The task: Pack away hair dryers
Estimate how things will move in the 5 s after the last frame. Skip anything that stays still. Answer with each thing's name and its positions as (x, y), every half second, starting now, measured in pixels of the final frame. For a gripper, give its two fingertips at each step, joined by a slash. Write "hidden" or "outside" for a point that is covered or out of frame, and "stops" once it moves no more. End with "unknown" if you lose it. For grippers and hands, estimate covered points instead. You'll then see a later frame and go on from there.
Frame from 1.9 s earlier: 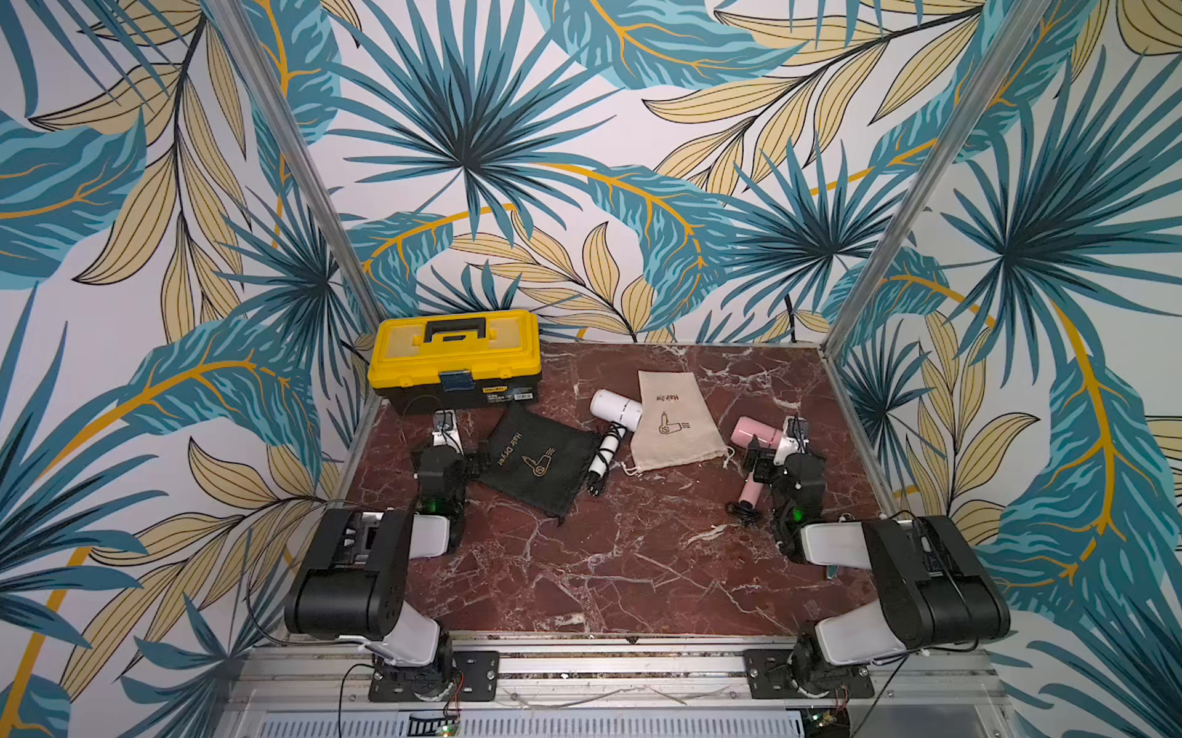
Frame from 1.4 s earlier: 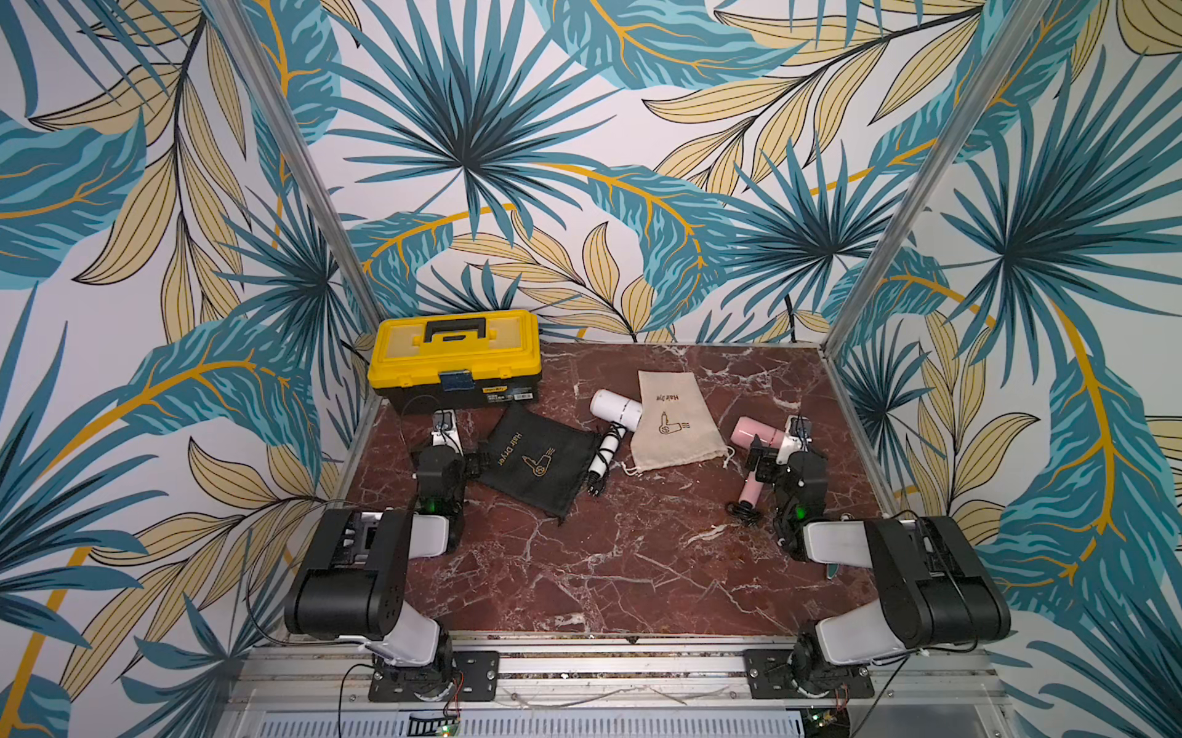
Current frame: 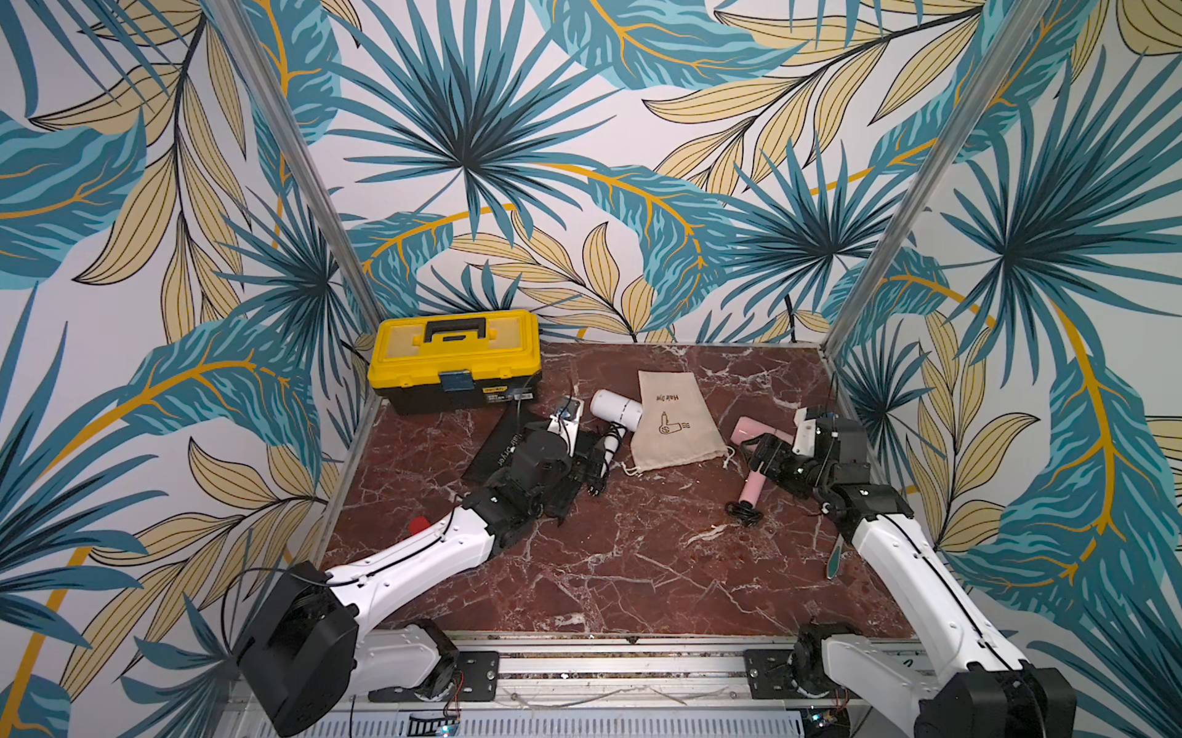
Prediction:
pink hair dryer: (755, 456) (755, 456) (755, 456) (755, 456) (762, 450) (707, 435) (676, 445) (663, 441) stops
robot's left gripper: (559, 426)/(605, 443) (621, 433)/(661, 458) (627, 443)/(665, 468) (628, 442)/(666, 467) (629, 441)/(668, 465) (620, 397)/(655, 412) (625, 414)/(644, 421) (648, 427)/(658, 431) (651, 431)/(658, 434) stops
robot's right gripper: (741, 447)/(769, 464) (746, 482)/(777, 501) (744, 475)/(772, 492) (743, 476)/(761, 485) (753, 478)/(765, 484) (711, 468)/(724, 465) (695, 476)/(706, 467) (682, 469)/(691, 457) stops

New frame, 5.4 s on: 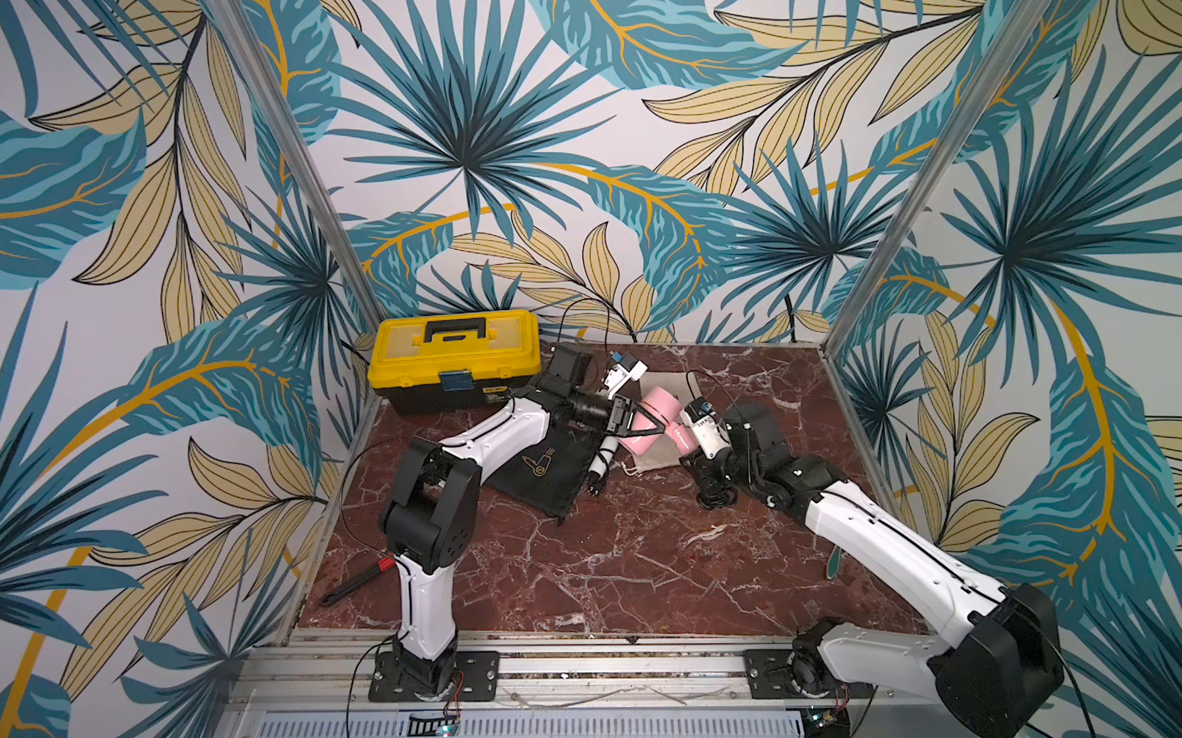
pink hair dryer: (667, 434) (670, 411) (672, 394) (673, 397) (675, 407) (675, 408) (681, 403) (686, 400) (693, 404) (714, 417) (763, 429)
robot's left gripper: (655, 430)/(665, 429) (663, 404)/(679, 406) (667, 383)/(687, 387) (668, 393)/(687, 397) (665, 400)/(679, 403) (672, 407)/(682, 410) (680, 398)/(689, 400) (686, 395)/(694, 397) (687, 395)/(694, 396) (640, 360)/(659, 359) (649, 412)/(678, 433)
robot's right gripper: (680, 459)/(692, 451) (675, 428)/(688, 428) (673, 400)/(684, 404) (680, 399)/(702, 404) (707, 423)/(728, 425) (693, 417)/(700, 417) (696, 412)/(697, 411) (697, 409)/(697, 409) (699, 410)/(699, 410) (727, 418)/(731, 418) (777, 431)/(784, 438)

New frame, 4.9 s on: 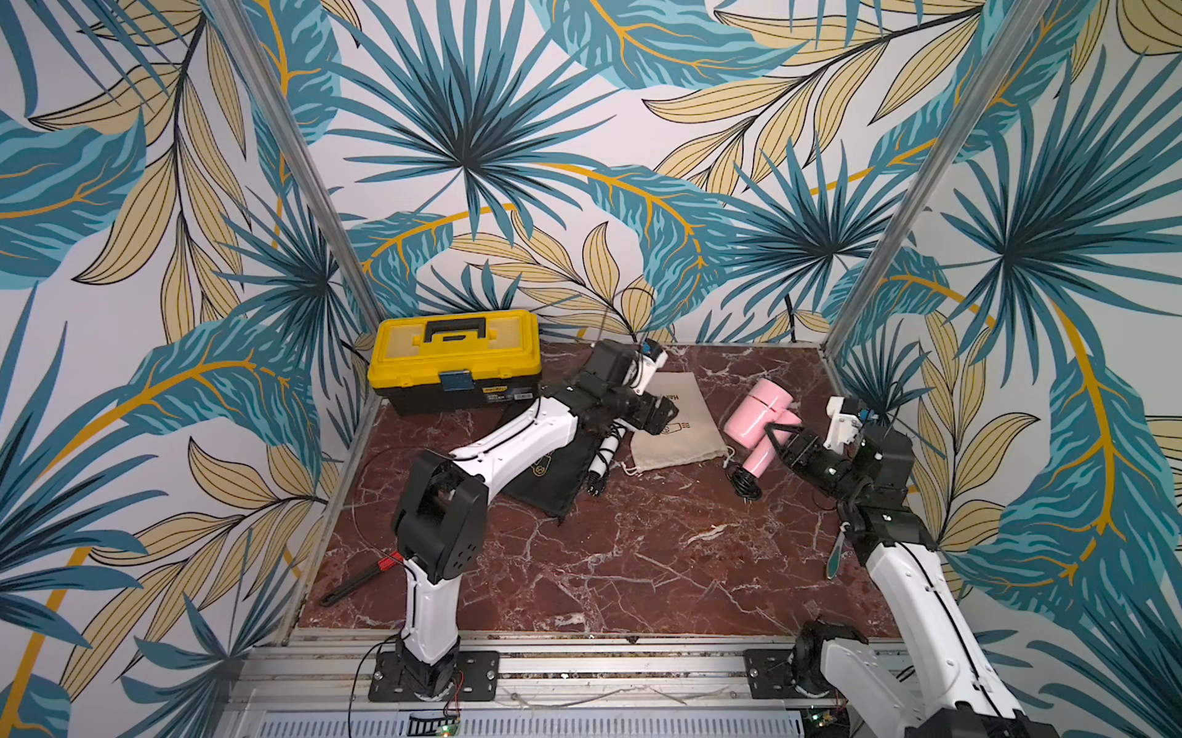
pink hair dryer: (761, 426) (777, 445) (787, 456) (789, 456) (788, 456) (785, 458) (777, 463) (746, 474) (724, 480) (715, 476) (707, 473)
robot's left gripper: (642, 398)/(675, 417) (646, 454)/(661, 475) (651, 451)/(661, 466) (653, 463)/(660, 475) (654, 464)/(660, 473) (656, 464)/(660, 470) (662, 460)/(662, 460) (676, 447)/(676, 447) (679, 438)/(679, 438) (689, 426)/(689, 426) (691, 425)/(691, 425)
robot's right gripper: (769, 427)/(777, 434) (796, 448)/(803, 458) (795, 455)/(802, 464) (798, 455)/(804, 464) (796, 458)/(802, 467) (794, 458)/(801, 468) (791, 461)/(797, 471) (749, 474)/(753, 483) (736, 475)/(738, 483) (728, 469)/(728, 478) (719, 470)/(716, 479)

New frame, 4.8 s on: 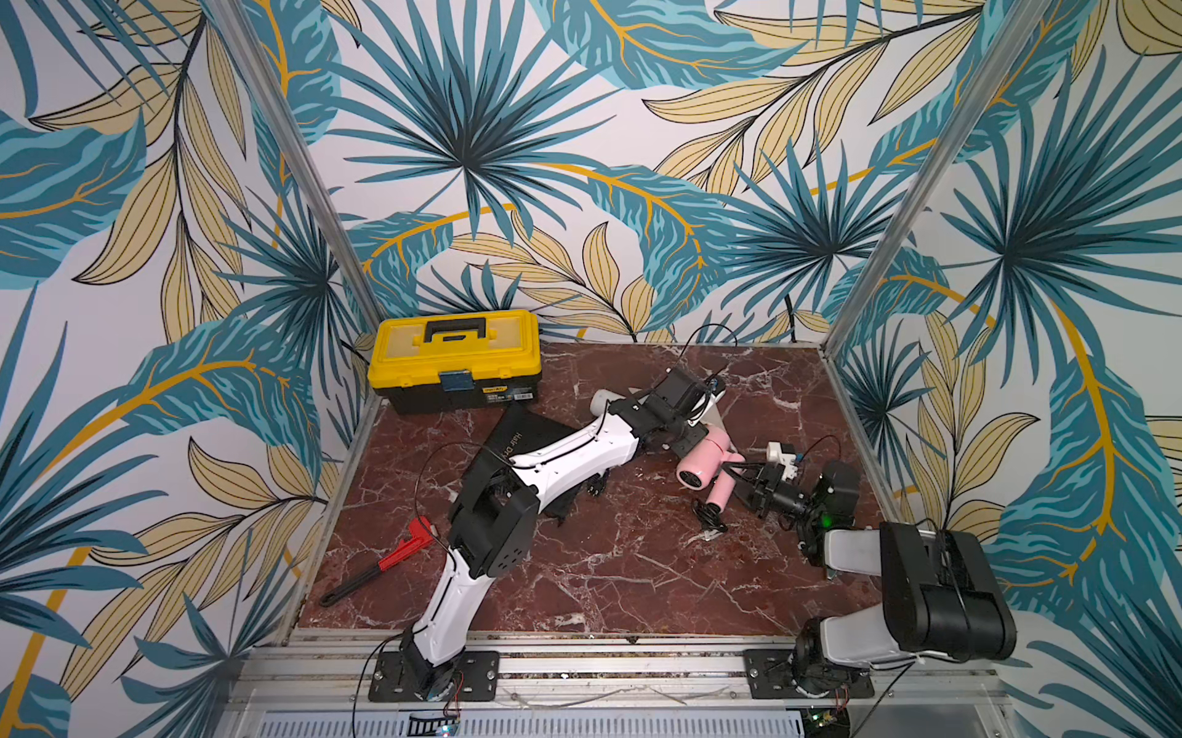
beige drawstring bag: (691, 423) (691, 425) (694, 426) (693, 426) (694, 430) (698, 435) (702, 430) (700, 432) (696, 435) (689, 444) (686, 451)
robot's left gripper: (690, 427)/(690, 427) (691, 425)/(691, 425) (694, 422)/(694, 422) (701, 423)/(701, 423) (694, 437)/(694, 437) (704, 451)/(704, 451) (708, 463)/(708, 463) (716, 459)/(716, 459) (713, 469)/(713, 469) stops

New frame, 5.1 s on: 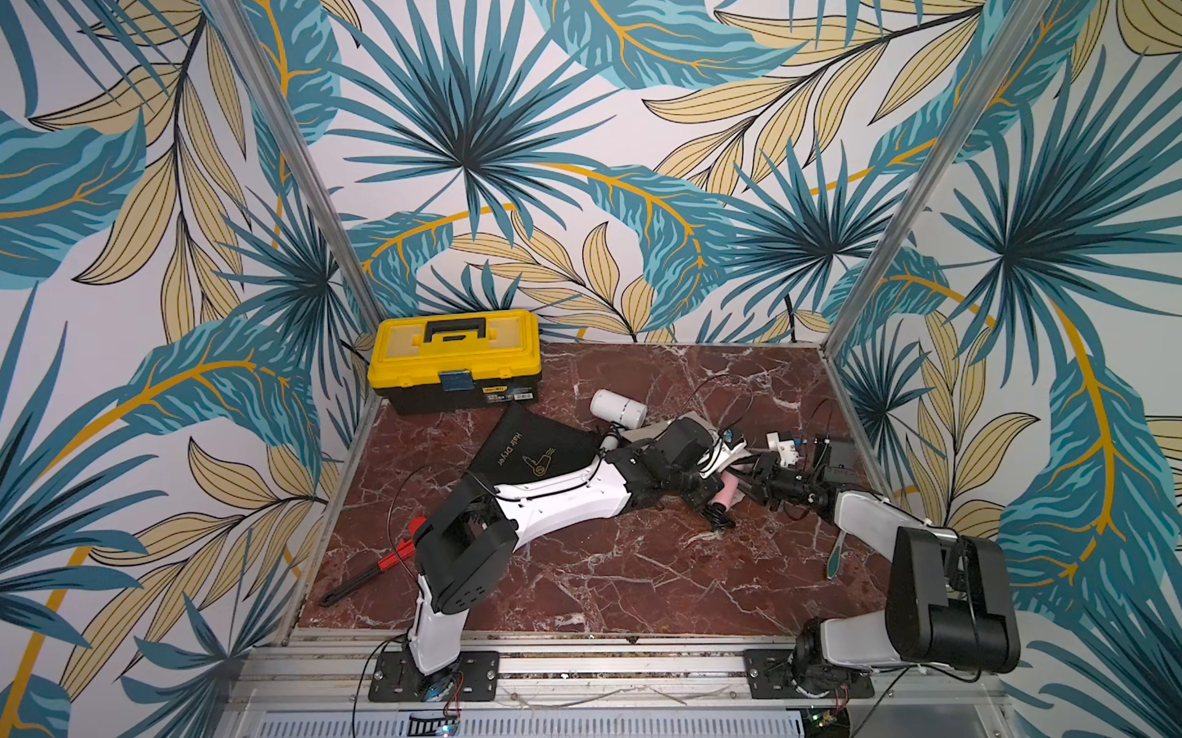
robot's right gripper: (724, 466)/(727, 475) (722, 469)/(726, 478) (721, 464)/(726, 478) (721, 484)/(728, 499) (712, 508)/(720, 523) (705, 506)/(714, 520) (703, 508)/(710, 521) (702, 507)/(706, 516) (704, 502)/(708, 511) (698, 490)/(701, 498) (708, 491)/(712, 499)

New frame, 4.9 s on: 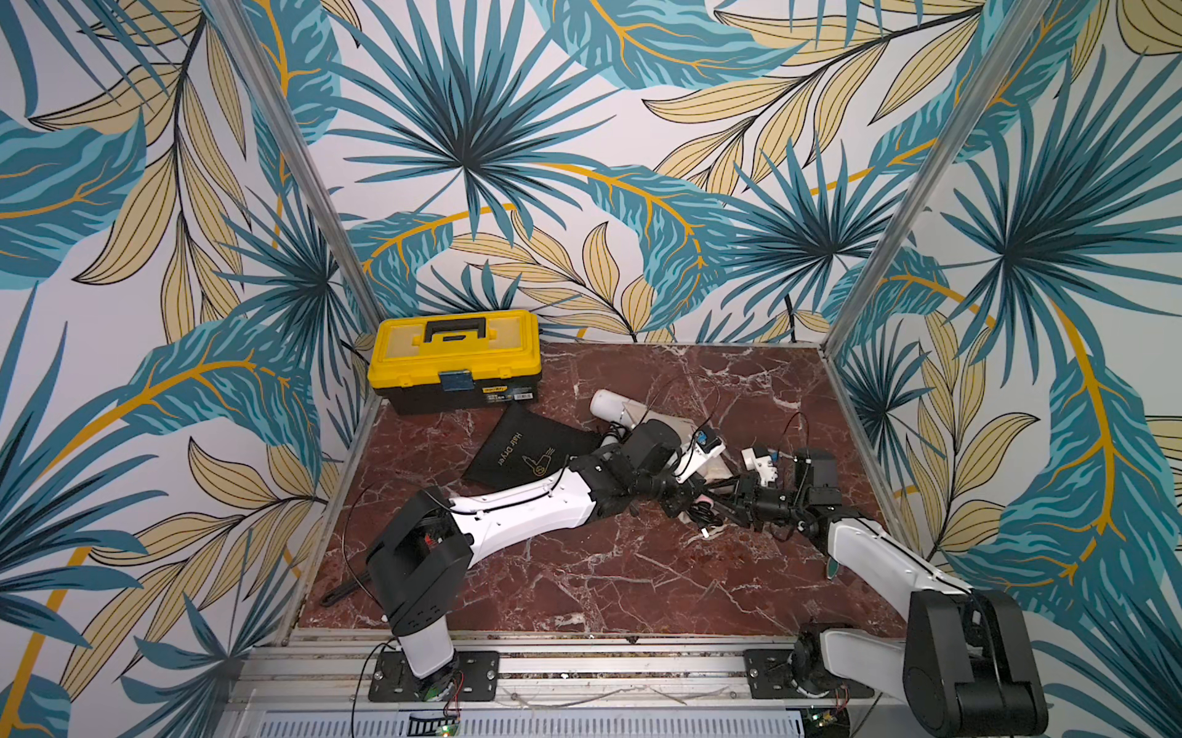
beige drawstring bag: (676, 448) (689, 452) (694, 449) (700, 452) (704, 460) (707, 471) (713, 478) stops
robot's right gripper: (703, 491)/(707, 499) (713, 491)/(717, 499) (719, 472)/(722, 481) (716, 464)/(719, 474) (709, 473)/(713, 483) (708, 465)/(716, 483) (732, 476)/(746, 496) (759, 484)/(767, 510) (764, 480)/(765, 510) (768, 476)/(762, 504) (764, 471)/(754, 499)

